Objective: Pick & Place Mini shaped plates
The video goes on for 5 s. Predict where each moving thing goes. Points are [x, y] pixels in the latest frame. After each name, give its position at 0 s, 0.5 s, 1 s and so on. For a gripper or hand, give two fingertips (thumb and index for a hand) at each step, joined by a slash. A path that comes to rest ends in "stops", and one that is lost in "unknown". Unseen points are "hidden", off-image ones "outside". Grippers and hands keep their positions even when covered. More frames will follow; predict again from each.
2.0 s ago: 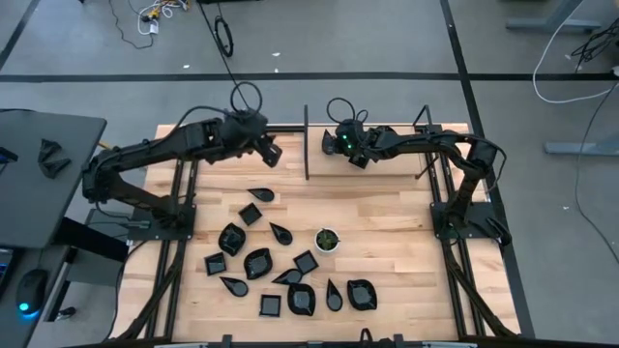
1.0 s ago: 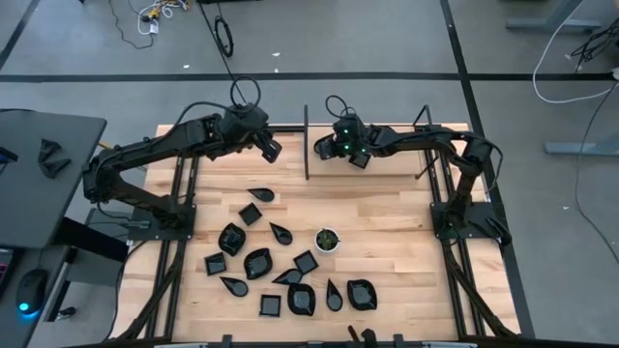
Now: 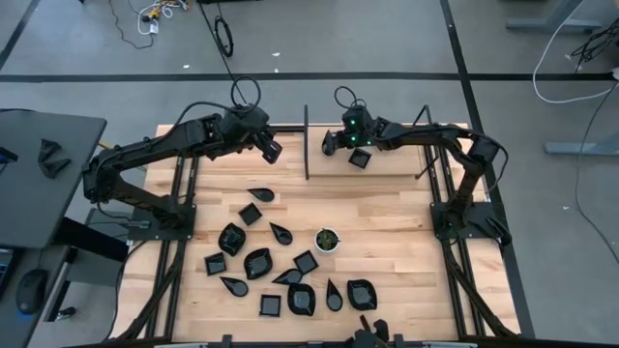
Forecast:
black leaf-shaped plate: [362, 295] [362, 295] [362, 295] [362, 295] [362, 295] [362, 295] [362, 282] [369, 233] [383, 157] [388, 133] [389, 136]
robot's left gripper: [269, 126]/[276, 132] [269, 126]/[276, 132] [266, 139]/[272, 145] [266, 176]/[271, 184] [266, 201]/[270, 210] [266, 203]/[270, 212] [266, 201]/[270, 210] [272, 181]/[277, 190] [272, 153]/[278, 161] [267, 141]/[274, 147] [266, 136]/[273, 142]
robot's right gripper: [331, 140]/[332, 140] [337, 131]/[337, 131] [341, 167]/[341, 167] [357, 234]/[357, 233] [368, 273]/[376, 268] [362, 284]/[367, 278] [366, 283]/[366, 282] [376, 221]/[376, 220] [380, 133]/[380, 133] [383, 125]/[383, 125] [382, 124]/[382, 123]

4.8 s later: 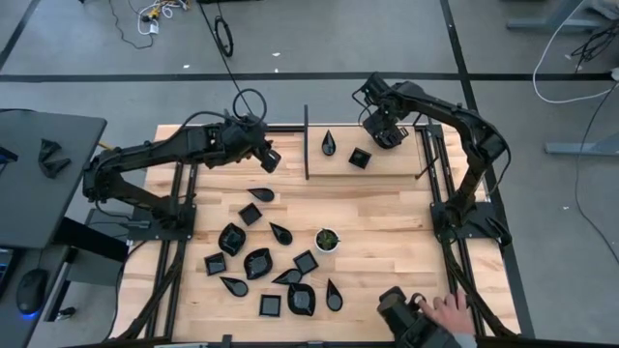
hand on the right: [419, 317]/[420, 300] [428, 319]/[431, 304] [437, 322]/[442, 308] [447, 325]/[455, 310] [448, 327]/[456, 312] [450, 345]/[458, 338] outside outside outside outside outside
robot's left gripper: [266, 136]/[272, 142] [266, 136]/[273, 142] [266, 136]/[273, 142] [267, 138]/[274, 144] [267, 139]/[274, 144] [267, 135]/[273, 140] [247, 140]/[254, 145] [243, 192]/[250, 195] [251, 199]/[258, 199] stops
robot's right gripper: [381, 124]/[381, 124] [384, 127]/[384, 127] [390, 130]/[390, 130] [392, 132]/[392, 132] [391, 131]/[390, 127] [377, 135]/[379, 130] [346, 159]/[347, 158] [332, 166]/[333, 166] [336, 161]/[336, 160] [340, 159]/[340, 158] [341, 155]/[342, 154]

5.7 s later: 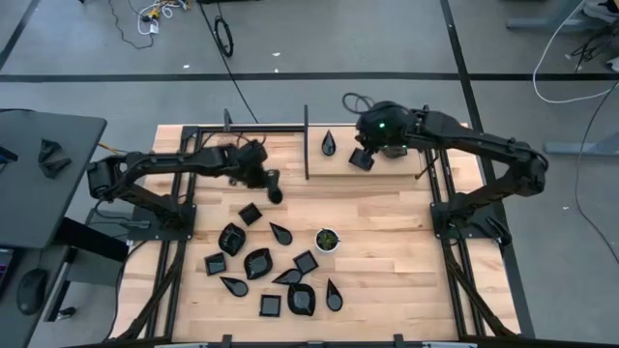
black teardrop plate: [274, 191] [306, 158] [326, 156] [325, 155] [325, 155] [325, 155] [334, 153] [334, 134] [332, 137] stops
robot's left gripper: [271, 185]/[271, 185] [302, 150]/[302, 150] [321, 146]/[321, 146] [320, 145]/[320, 145] [320, 144]/[320, 144] [320, 144]/[320, 144] [321, 140]/[326, 142] [289, 138]/[296, 141] stops
robot's right gripper: [356, 139]/[356, 139] [337, 141]/[339, 138] [329, 150]/[333, 142] [329, 144]/[330, 141] [324, 151]/[328, 143] [326, 144]/[327, 142] [335, 146]/[335, 146] [336, 129]/[336, 129] [332, 136]/[333, 136] [331, 135]/[334, 135] [324, 143]/[327, 141]

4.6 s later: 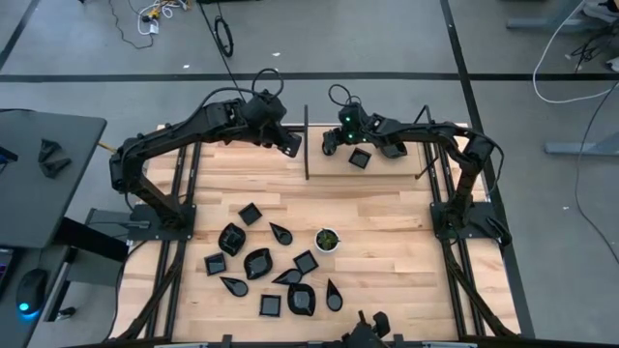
robot's left gripper: [288, 137]/[295, 140] [287, 136]/[294, 139] [288, 137]/[294, 141] [258, 163]/[264, 167] [240, 207]/[246, 211] [242, 210]/[248, 213] [247, 206]/[251, 208] stops
robot's right gripper: [331, 136]/[334, 135] [324, 148]/[326, 147] [327, 152]/[327, 152] [329, 141]/[329, 141] [336, 160]/[337, 160] stops

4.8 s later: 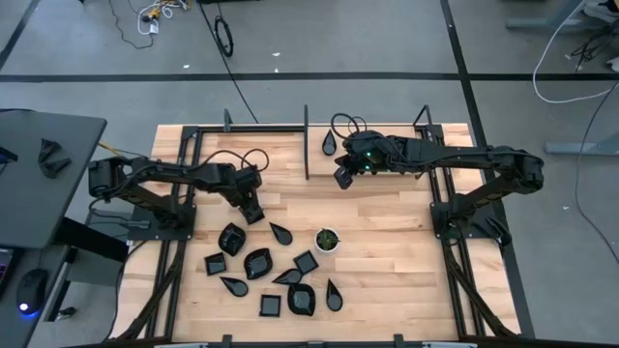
black square plate: [252, 213] [252, 213] [260, 215] [299, 178] [313, 179] [322, 181] [326, 181] [341, 170] [360, 152] [362, 155] [362, 158]
robot's left gripper: [249, 205]/[252, 208] [249, 209]/[250, 210] [257, 210]/[257, 210] [292, 174]/[292, 174] [312, 180]/[312, 180] [316, 176]/[316, 176] [316, 176]/[317, 176] [315, 174]/[319, 177] [315, 174]/[319, 177] [314, 169]/[319, 172] [314, 167]/[318, 170]
robot's right gripper: [335, 162]/[335, 161] [335, 161]/[335, 161] [339, 156]/[340, 156] [341, 166]/[342, 164] [331, 175]/[334, 168] [326, 176]/[327, 170] [324, 172]/[324, 171] [341, 161]/[341, 161] [361, 141]/[361, 141] [363, 149]/[363, 149] [362, 149]/[364, 146]

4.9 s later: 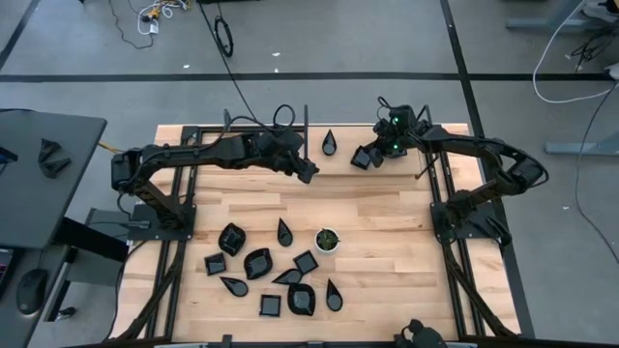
black leaf-shaped plate: [232, 239] [232, 239] [232, 239] [232, 239] [232, 239] [232, 239] [232, 239] [231, 238] [234, 237] [246, 236] [257, 233]
robot's left gripper: [314, 167]/[318, 170] [314, 167]/[318, 170] [313, 166]/[318, 169] [314, 168]/[318, 170] [311, 170]/[316, 173] [272, 191]/[276, 197] [226, 223]/[231, 229] [218, 238]/[225, 240] [220, 236]/[227, 238] [235, 235]/[235, 235] [242, 233]/[242, 233]
robot's right gripper: [363, 150]/[364, 148] [360, 147]/[363, 143] [366, 150]/[366, 150] [362, 149]/[363, 149] [356, 154]/[357, 154] [343, 189]/[343, 189] [342, 189]/[342, 189] [342, 179]/[342, 179] stops

